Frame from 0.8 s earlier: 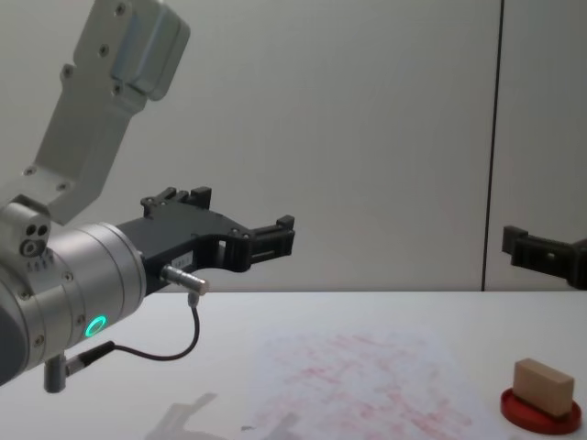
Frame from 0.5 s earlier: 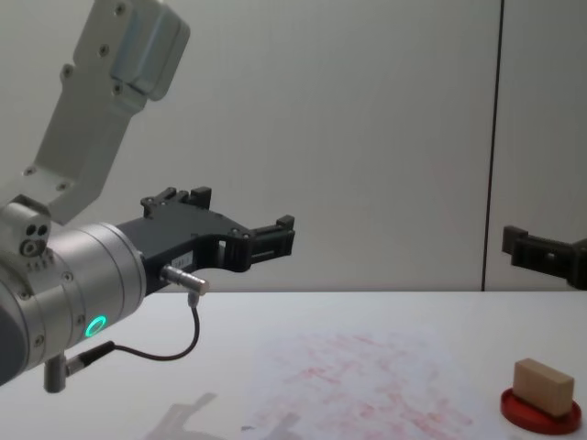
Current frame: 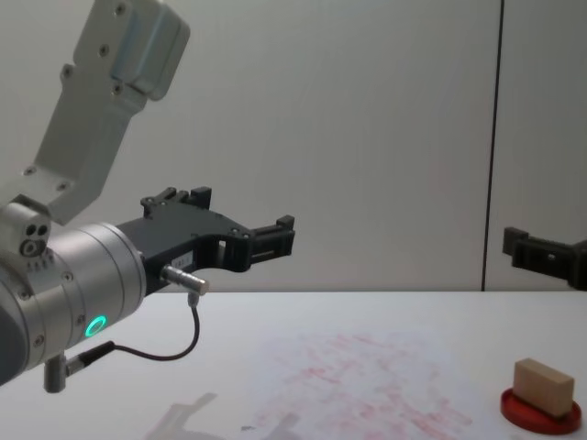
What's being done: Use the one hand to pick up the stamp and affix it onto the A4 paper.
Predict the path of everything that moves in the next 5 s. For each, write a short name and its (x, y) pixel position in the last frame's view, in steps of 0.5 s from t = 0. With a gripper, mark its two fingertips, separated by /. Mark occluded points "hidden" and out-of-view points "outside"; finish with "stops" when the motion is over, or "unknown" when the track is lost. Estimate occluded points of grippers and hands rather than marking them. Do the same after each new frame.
wooden block stamp: (543, 389) (543, 389) (543, 389) (543, 389) (542, 388) (540, 384) (521, 349) (452, 331) (400, 338) (365, 349) (352, 359)
robot's right gripper: (504, 241)/(585, 226) (510, 279)/(585, 260) (509, 338)/(580, 315) (506, 373)/(575, 348) (515, 389)/(559, 371) (531, 378)/(547, 372) (513, 343)/(528, 337) (445, 324)/(459, 318) (386, 329)/(401, 323) (355, 343)/(369, 337) (343, 353)/(356, 347)

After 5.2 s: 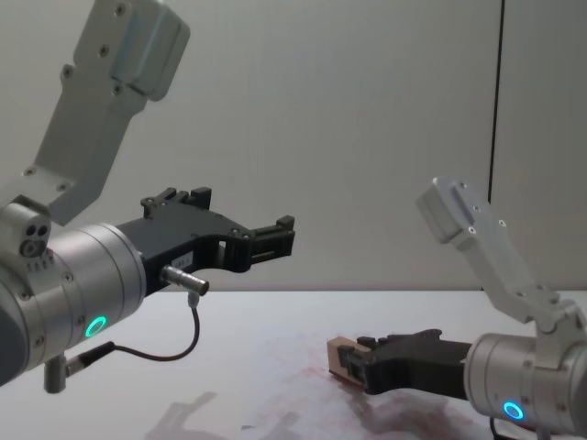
wooden block stamp: (349, 361) (349, 362) (349, 363) (362, 306) (402, 271) (451, 304) (497, 334) (528, 351) (541, 369) (553, 386) (555, 390)
robot's right gripper: (341, 355)/(355, 348) (340, 359)/(353, 353) (341, 361)/(354, 355) (350, 298)/(364, 292) (391, 265)/(405, 260) (442, 297)/(456, 291) (488, 328)/(502, 321) (518, 344)/(533, 338) (532, 364)/(547, 357) (534, 380)/(557, 370) (518, 384)/(571, 360)

